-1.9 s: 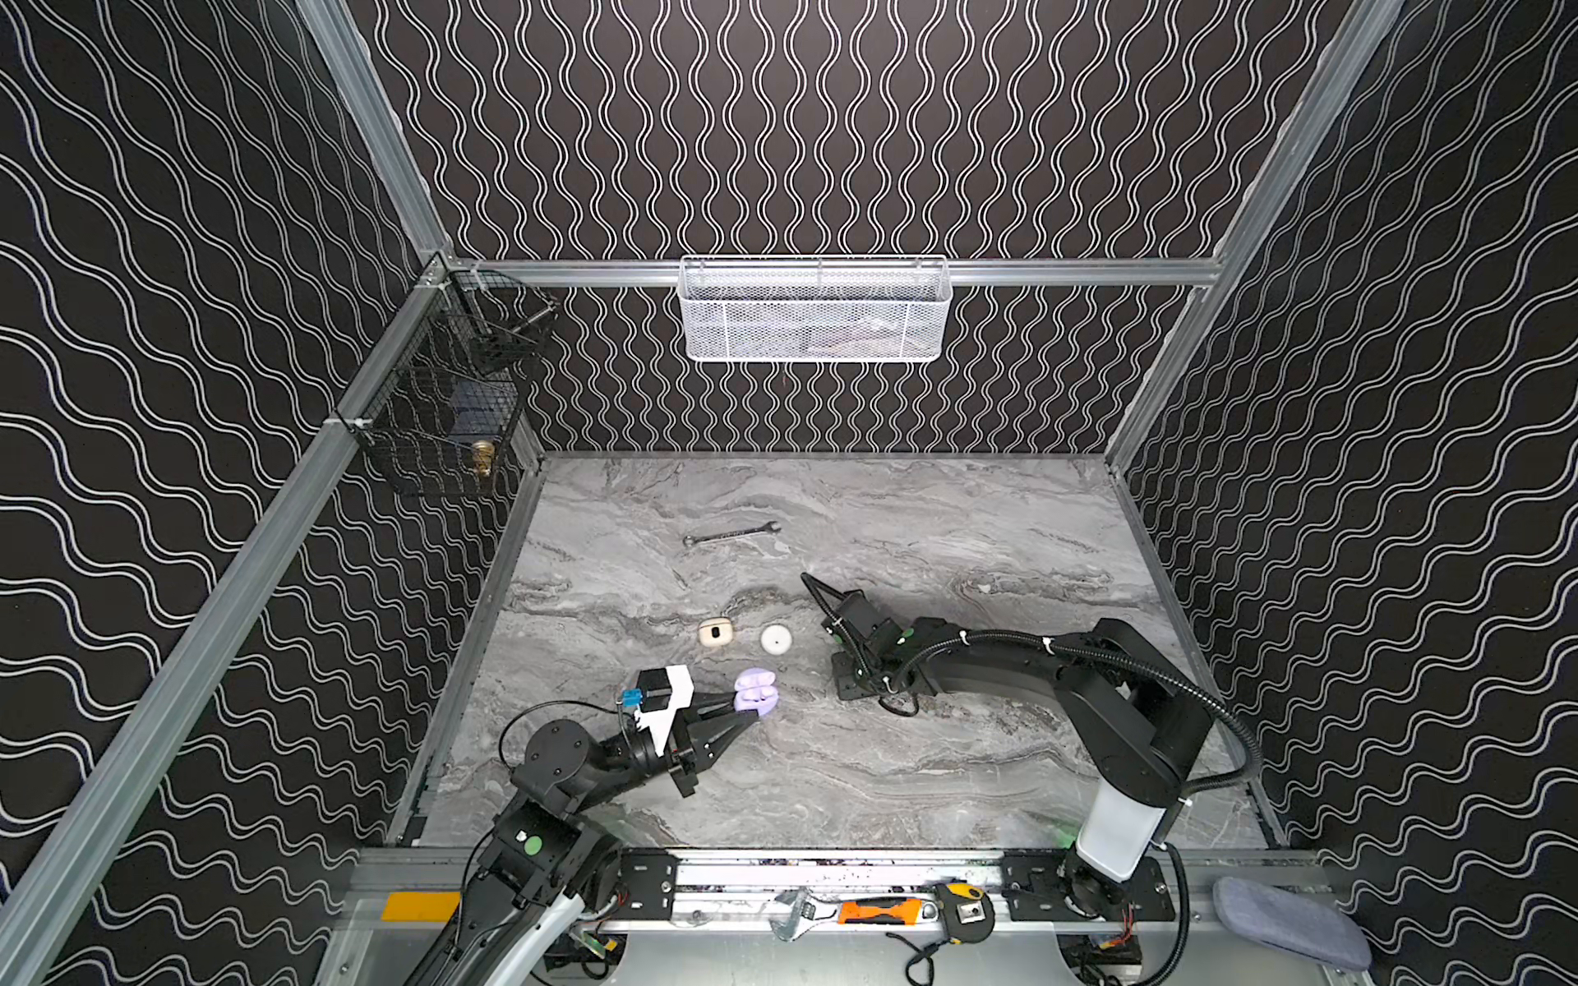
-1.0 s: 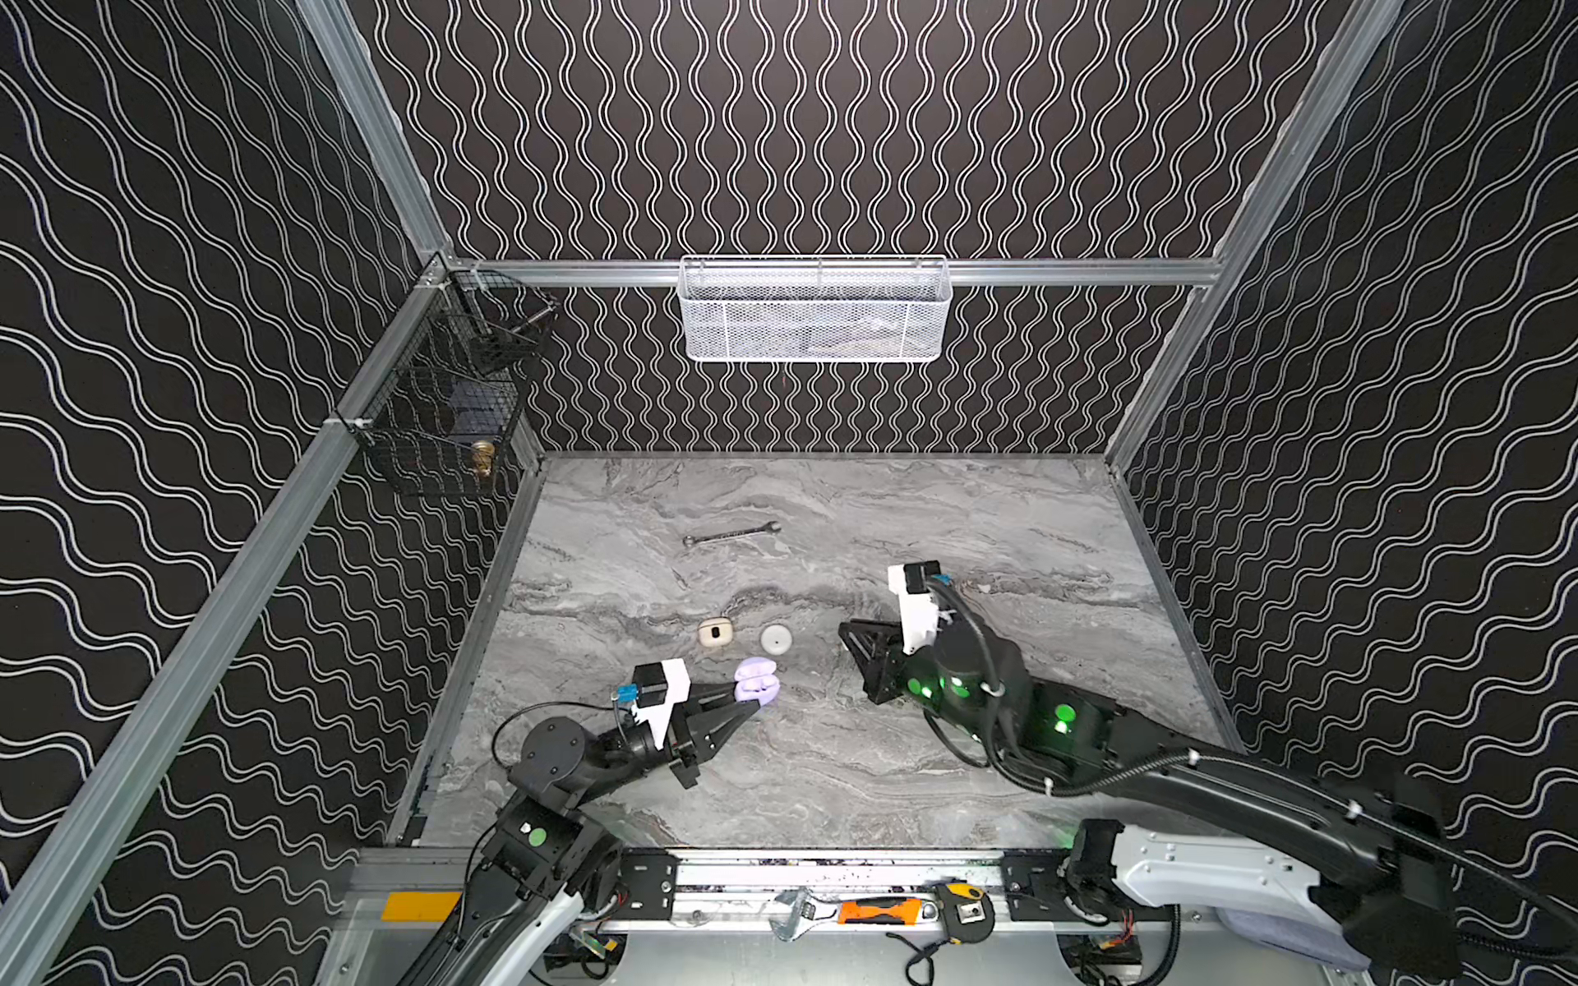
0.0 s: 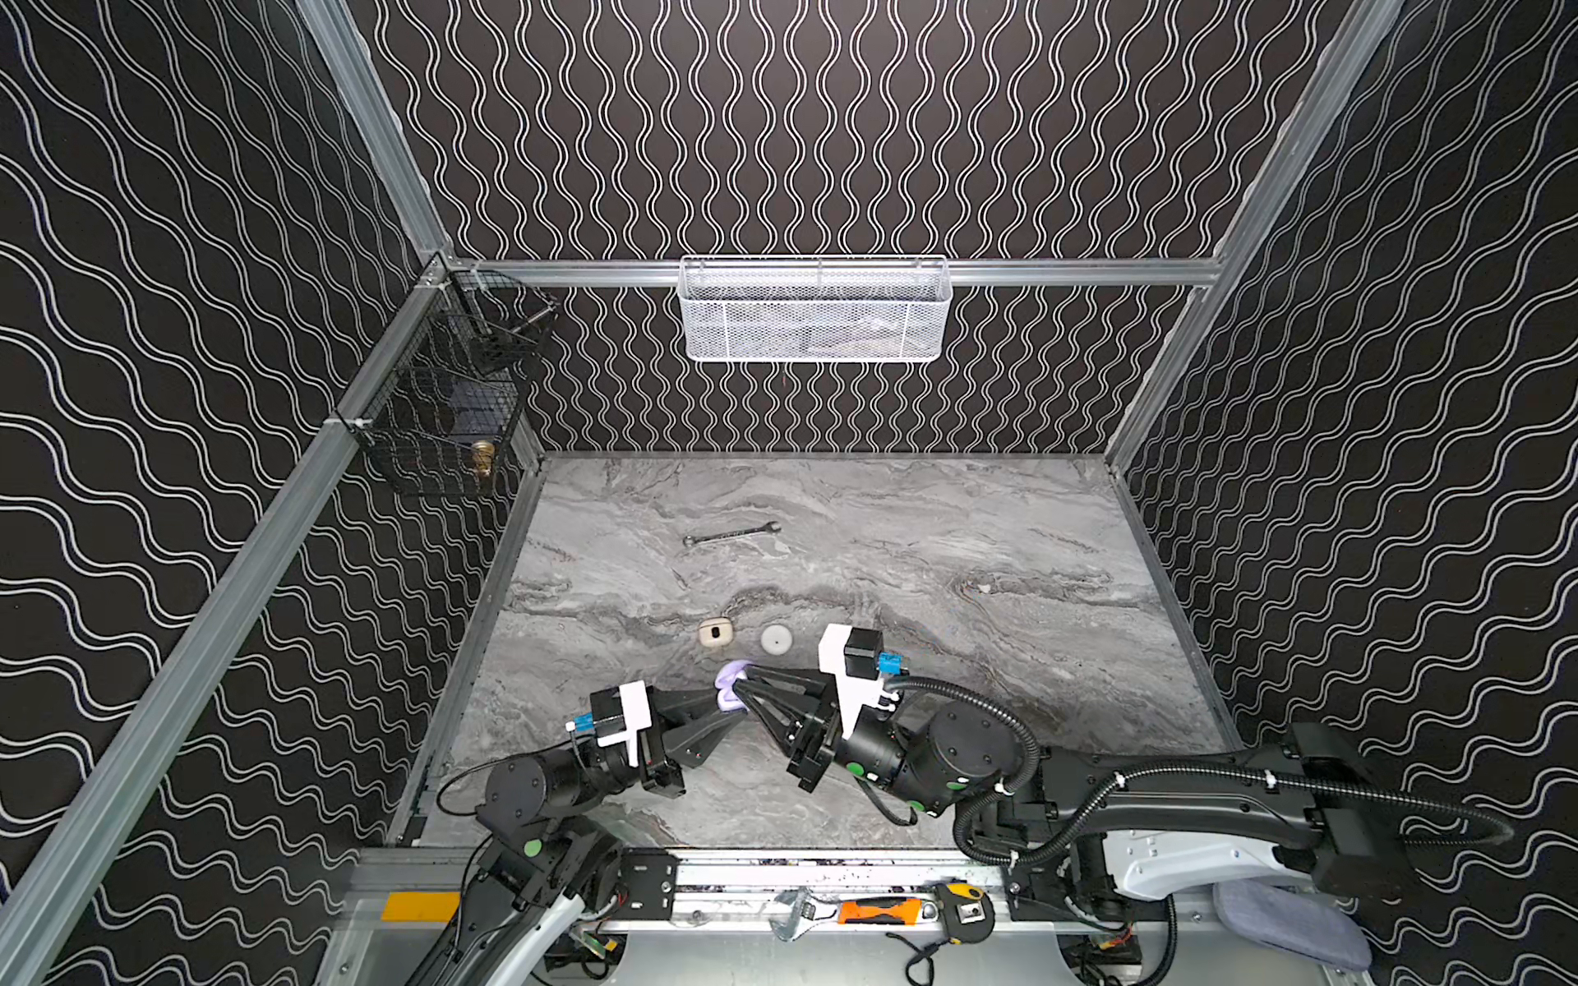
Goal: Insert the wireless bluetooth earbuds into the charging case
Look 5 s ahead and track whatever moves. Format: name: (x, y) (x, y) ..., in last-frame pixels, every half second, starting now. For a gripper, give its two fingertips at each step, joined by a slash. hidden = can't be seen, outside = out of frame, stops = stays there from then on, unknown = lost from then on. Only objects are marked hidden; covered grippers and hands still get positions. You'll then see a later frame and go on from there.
robot's right gripper: (740, 683)/(745, 674) (733, 682)/(739, 672) (741, 689)/(747, 679) (728, 698)/(736, 686) (736, 696)/(744, 687) (728, 721)/(751, 691) (770, 694)/(771, 692) (737, 700)/(738, 700) (761, 693)/(761, 692) (750, 686)/(751, 686) (726, 694)/(726, 694)

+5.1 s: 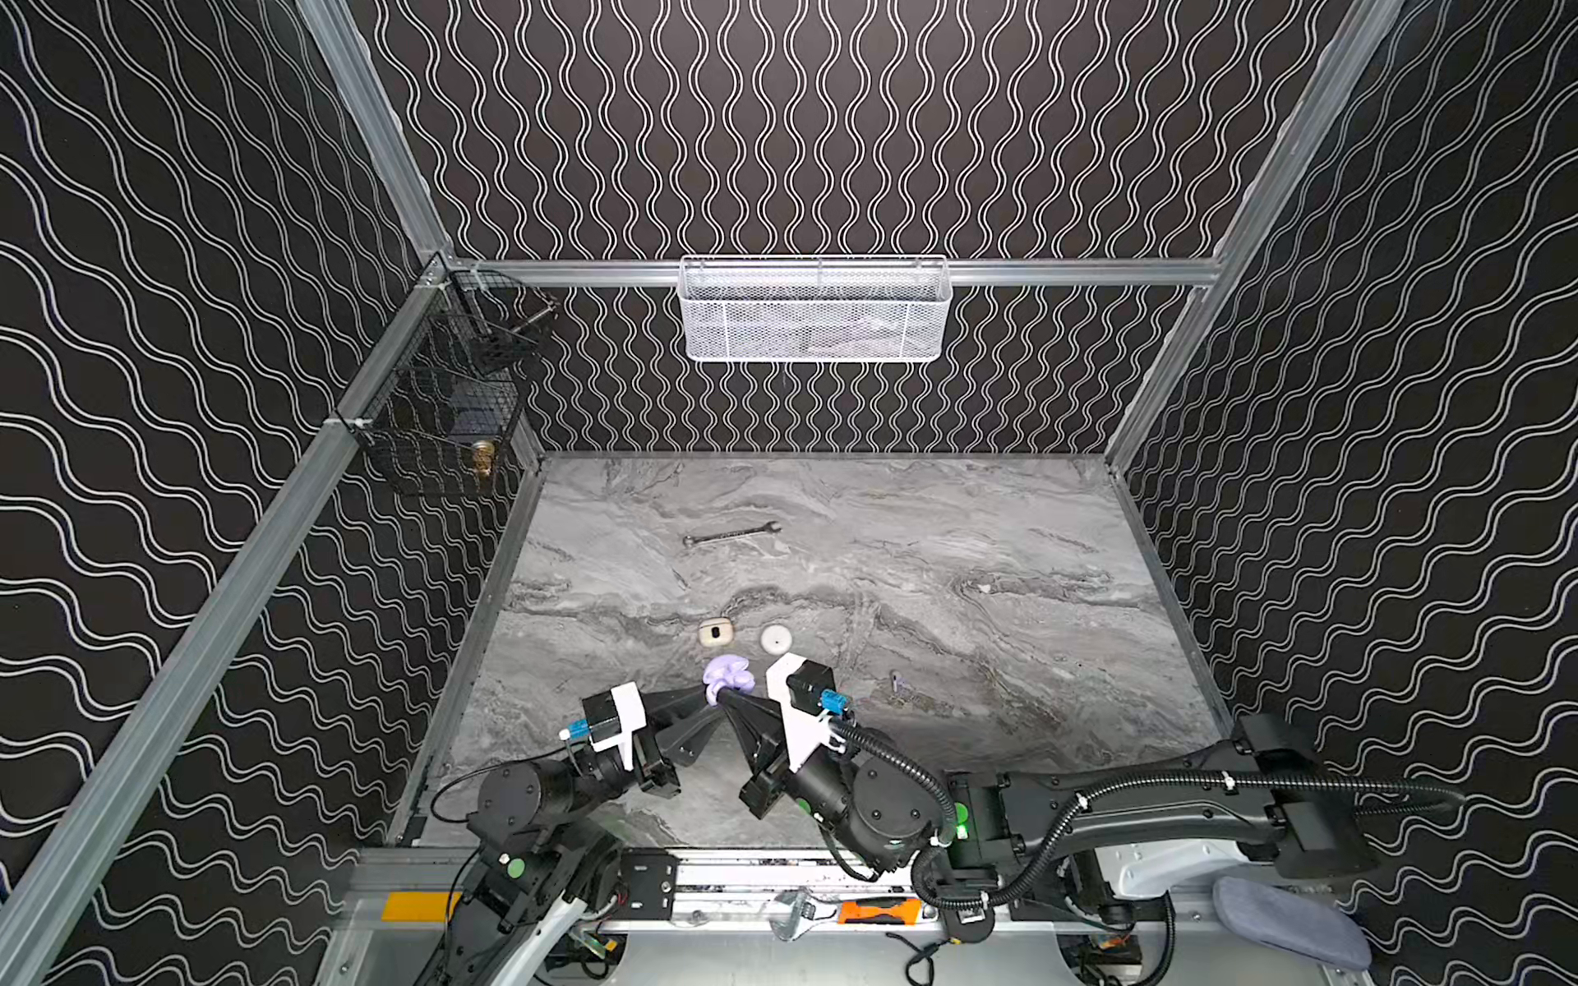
purple earbud: (895, 683) (895, 683) (895, 683) hidden hidden hidden hidden hidden (794, 661) (741, 672) (731, 677)
robot's right gripper: (724, 694)/(724, 693) (830, 658)/(840, 654) (918, 655)/(948, 657) (879, 668)/(907, 667) (884, 673)/(907, 671) (890, 673)/(902, 672) (892, 674)/(900, 673) (857, 628)/(865, 626) (794, 662)/(801, 657) (747, 670)/(755, 663) (737, 675)/(746, 669)

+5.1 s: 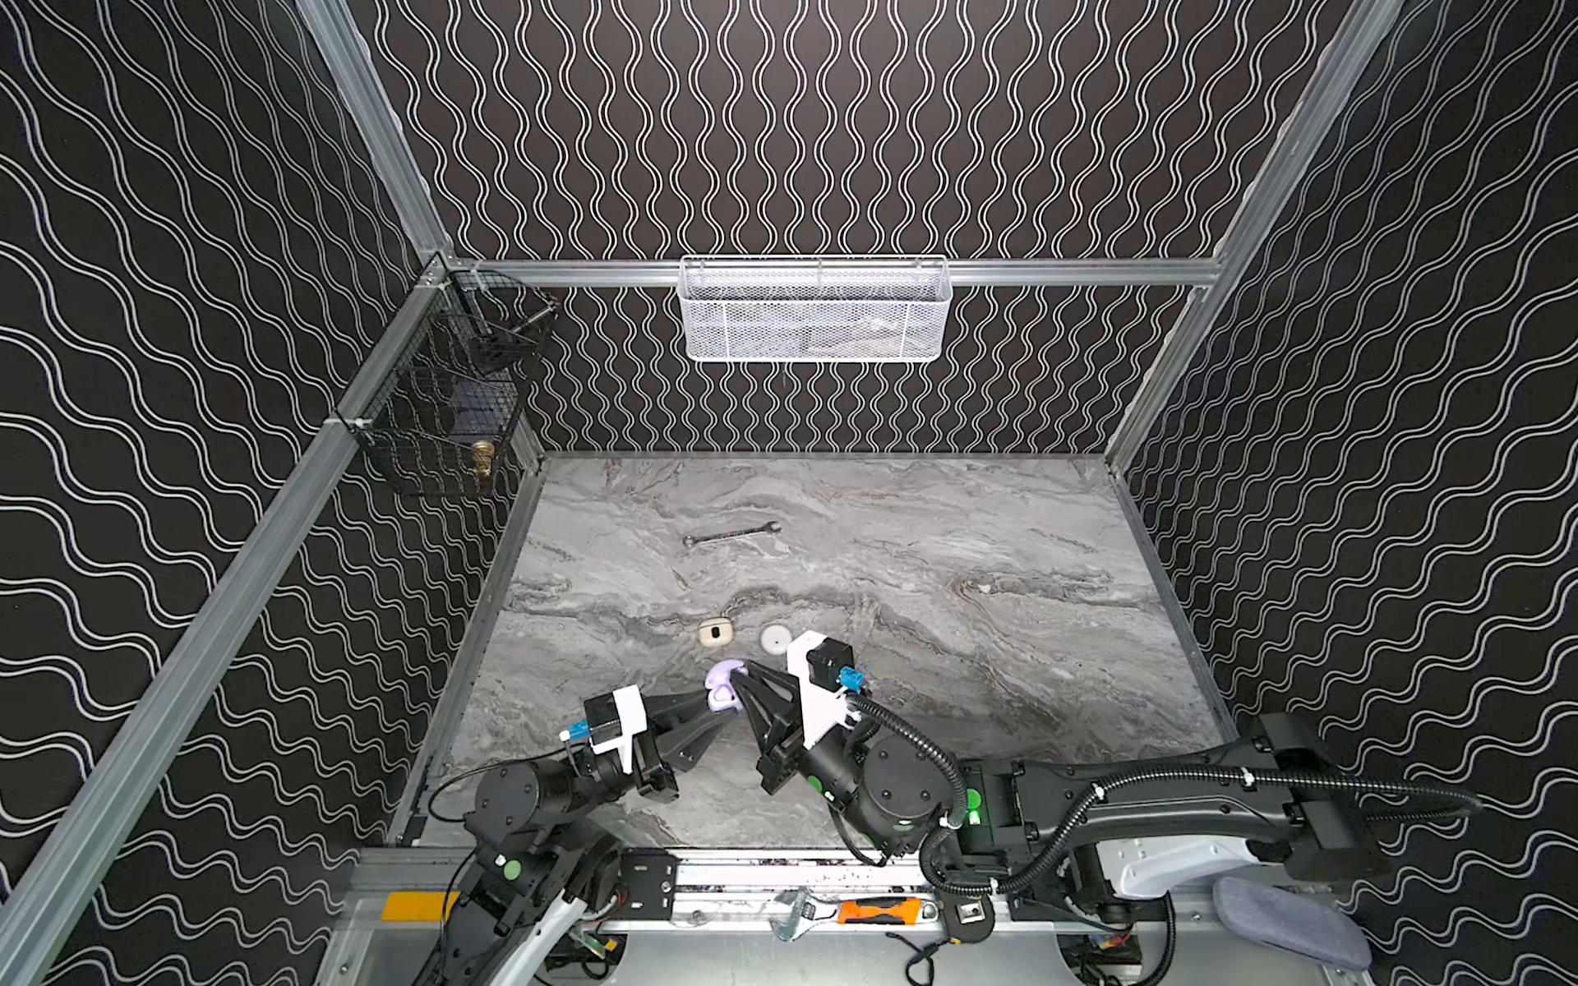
purple charging case: (727, 685) (730, 685) (732, 688) (743, 698) (757, 686) (772, 669) (796, 656) (830, 646) (851, 641) hidden (846, 638)
robot's left gripper: (727, 695)/(733, 709) (728, 695)/(733, 709) (728, 697)/(733, 711) (740, 707)/(744, 722) (739, 710)/(743, 726) (744, 697)/(748, 711) (791, 661)/(797, 667) (829, 655)/(836, 659) (836, 632)/(867, 644) (760, 551)/(815, 564) (598, 605)/(657, 603)
robot's right gripper: (737, 675)/(746, 669) (731, 686)/(749, 672) (783, 666)/(806, 649) (765, 623)/(788, 608) (741, 675)/(754, 655) (781, 670)/(793, 650) (914, 601)/(971, 600) (953, 589)/(1019, 605) (991, 564)/(1055, 589) (1046, 586)/(1111, 610) (1054, 582)/(1118, 603)

